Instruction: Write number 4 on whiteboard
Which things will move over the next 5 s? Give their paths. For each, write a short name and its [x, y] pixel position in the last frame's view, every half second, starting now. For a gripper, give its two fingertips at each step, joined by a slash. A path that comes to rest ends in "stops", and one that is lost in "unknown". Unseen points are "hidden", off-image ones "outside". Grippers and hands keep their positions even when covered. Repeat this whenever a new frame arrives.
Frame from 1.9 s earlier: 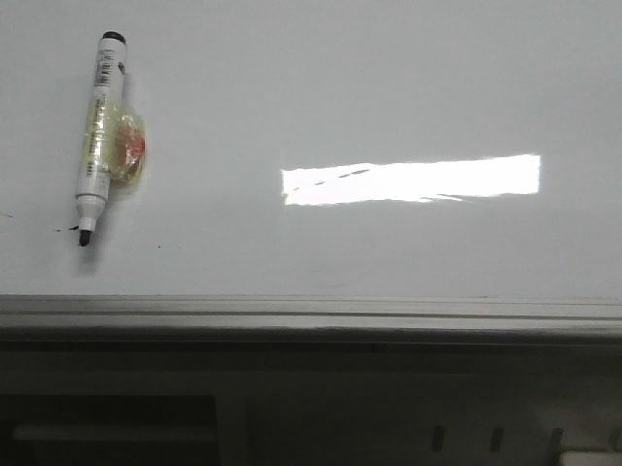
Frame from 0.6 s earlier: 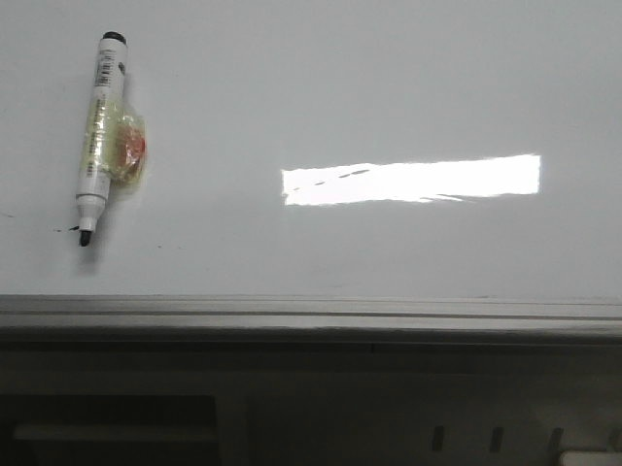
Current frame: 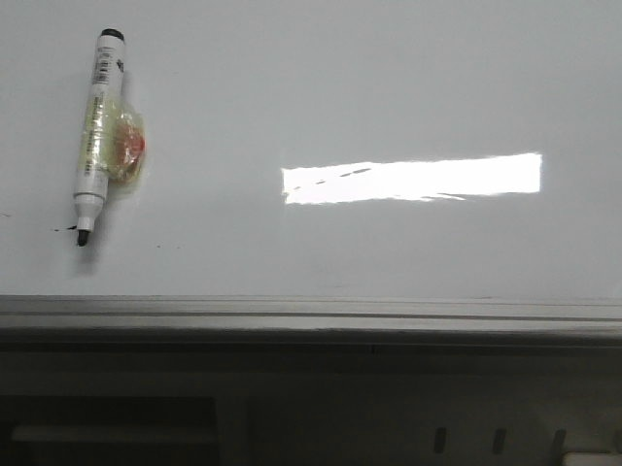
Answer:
white marker with taped red magnet: [104, 139] [104, 139] [104, 139] [104, 139] [107, 139] [109, 126] [233, 32] [268, 39] [262, 44] [253, 42] [242, 37]
left gripper: outside outside outside [90, 182]/[31, 208] [106, 177]/[54, 202] [118, 178]/[84, 191] [215, 107]/[194, 100] [227, 127]/[217, 99] [214, 132]/[209, 100] [202, 127]/[201, 95] [189, 117]/[190, 85]

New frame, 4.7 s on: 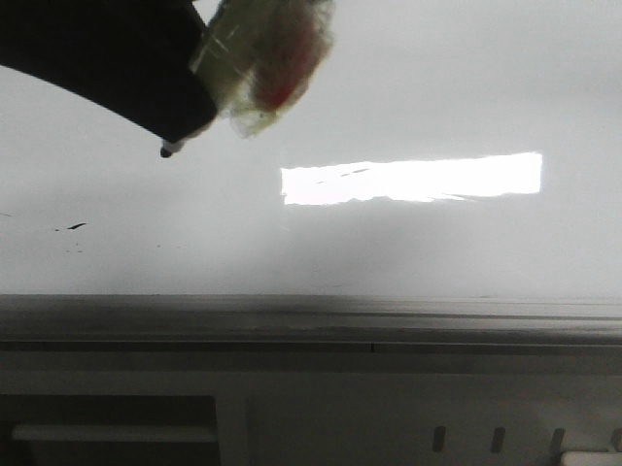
white marker with taped red magnet: [250, 41] [237, 34] [225, 32] [216, 44] [222, 70] [352, 44] [416, 33] [387, 52] [392, 60] [375, 92] [342, 145]
left gripper: [197, 124]/[197, 92] [184, 112]/[185, 80] [170, 105]/[173, 71] [155, 115]/[165, 77] outside outside outside outside outside outside outside
right gripper: outside outside [252, 3]/[284, 7] [236, 18]/[270, 17] [224, 66]/[262, 44] [362, 39]/[387, 28] [423, 22]/[441, 24] [381, 41]/[404, 43] [386, 50]/[409, 52] [368, 82]/[392, 82] [336, 133]/[361, 132]

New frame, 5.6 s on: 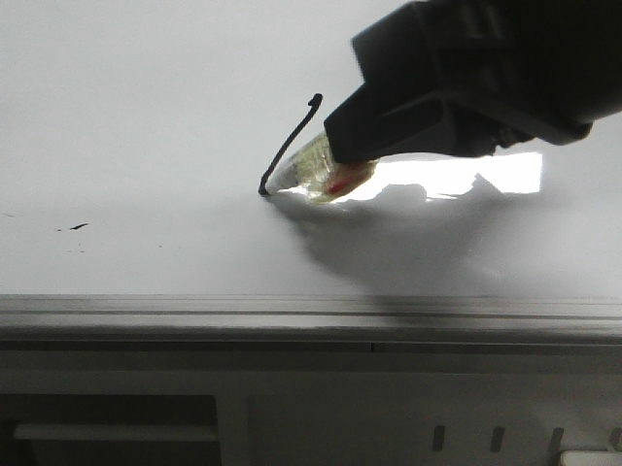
white marker with taped red magnet: [338, 155] [443, 133] [470, 109] [415, 27] [401, 87] [402, 158] [364, 126] [322, 0] hidden hidden hidden
right gripper: [332, 143]/[358, 142] [439, 120]/[462, 120] [470, 95]/[493, 95] [414, 13]/[437, 13] [396, 69]/[420, 70] [394, 142]/[420, 141] [401, 197]/[428, 196] outside outside outside outside

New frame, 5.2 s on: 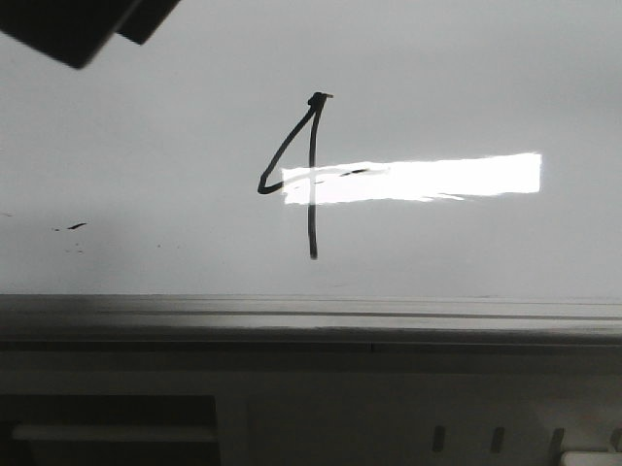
white marker with taped red magnet: hidden [146, 0] [145, 0] [142, 8] [150, 50] [159, 78] [175, 53] [176, 65] [176, 76] [177, 87] [174, 90]
left gripper: [86, 58]/[145, 36] [89, 37]/[149, 26] [102, 24]/[121, 0] [105, 35]/[120, 9] [121, 90]/[129, 55] [144, 123]/[140, 89] [194, 70]/[160, 70] [193, 84]/[159, 86] [191, 98]/[157, 102] [190, 113]/[155, 118] [210, 109]/[147, 118]

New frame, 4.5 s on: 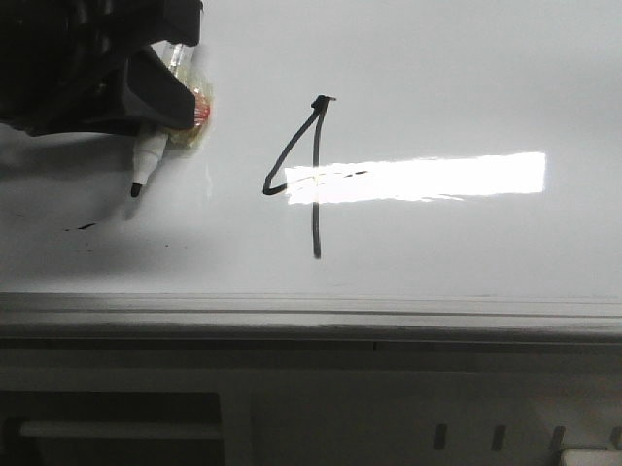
left gripper: [190, 113]/[155, 118] [210, 109]/[147, 118] [185, 74]/[103, 93] outside outside outside outside outside outside outside outside

